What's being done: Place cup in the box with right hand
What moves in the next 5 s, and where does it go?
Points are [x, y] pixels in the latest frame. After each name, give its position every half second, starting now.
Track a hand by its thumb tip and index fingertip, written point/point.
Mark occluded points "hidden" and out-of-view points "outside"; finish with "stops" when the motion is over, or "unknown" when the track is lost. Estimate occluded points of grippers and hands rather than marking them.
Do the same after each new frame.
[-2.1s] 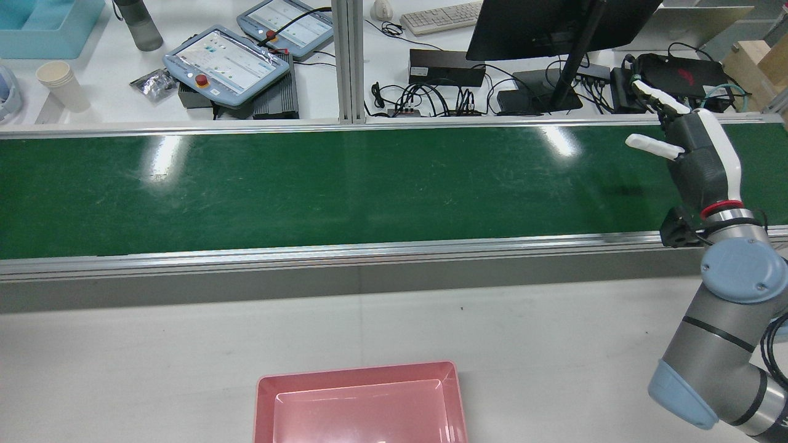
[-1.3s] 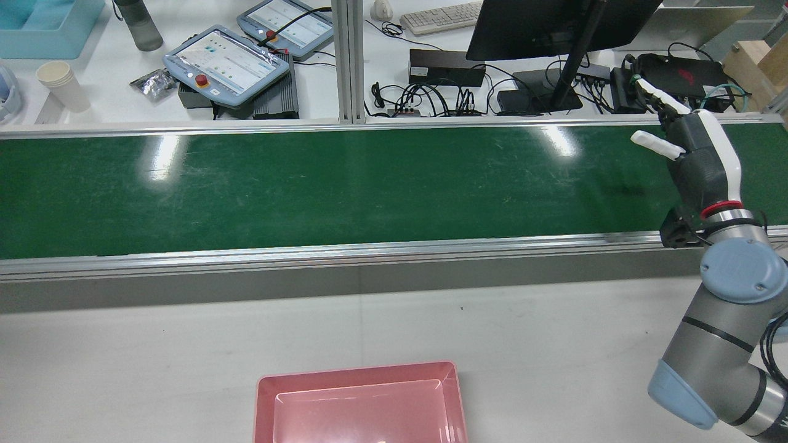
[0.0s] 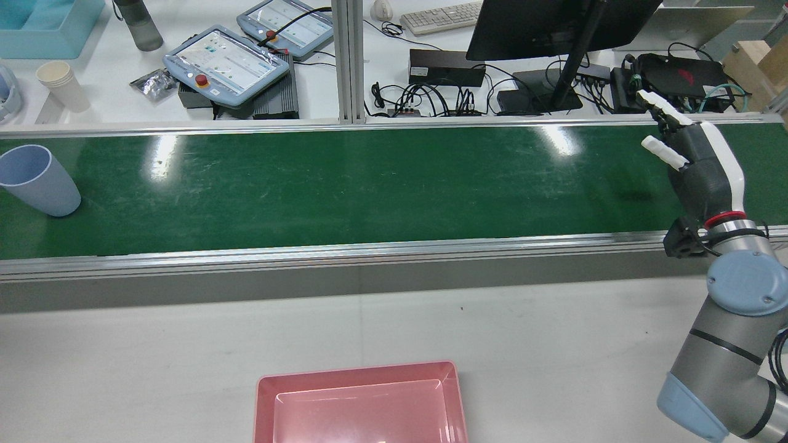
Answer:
light blue plastic cup: [39, 180] [79, 178] [124, 177] [167, 176] [209, 174] [249, 172] [290, 171] [330, 170] [372, 169] [413, 167] [451, 166]
five-fingered robot hand: [644, 141]/[639, 92] [635, 148]/[621, 101] [624, 151]/[617, 103] [599, 161]/[613, 105] [590, 164]/[601, 109] [577, 169]/[586, 115] [583, 173]/[591, 118] [587, 180]/[597, 123] [586, 179]/[599, 118] [581, 183]/[593, 123] [578, 186]/[590, 125]

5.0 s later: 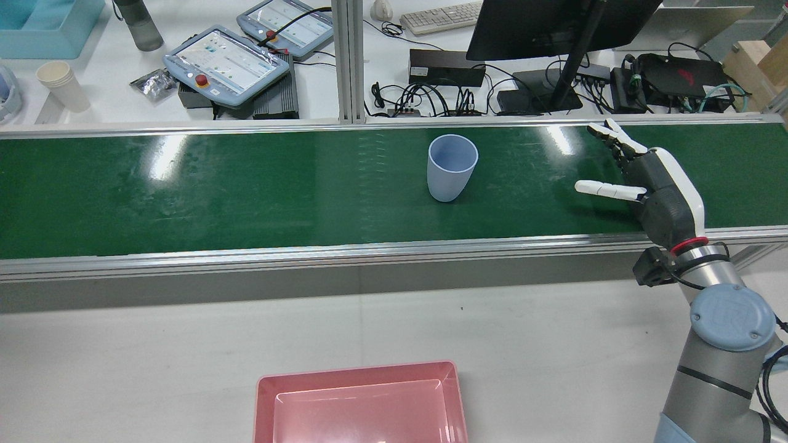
light blue plastic cup: [452, 166] [493, 165] [529, 164] [566, 163] [599, 161] [624, 154] [633, 128] [578, 128] [483, 207] [393, 324] [371, 383]
five-fingered robot hand: [577, 186]/[590, 126] [579, 187]/[591, 127] [580, 185]/[593, 126] [581, 183]/[595, 125] [584, 178]/[596, 125] [596, 162]/[600, 126] [602, 141]/[607, 109] [545, 156]/[545, 110] [453, 245]/[441, 185] [370, 366]/[350, 297] [367, 432]/[332, 334]

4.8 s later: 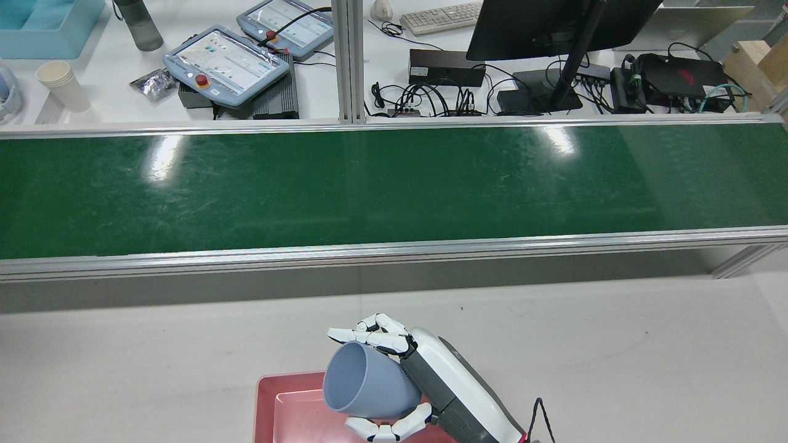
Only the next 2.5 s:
five-fingered robot hand: [347, 422]/[330, 333] [395, 437]/[340, 328] [491, 346]/[442, 231] [586, 254]/[543, 134] [720, 153]/[661, 75] outside

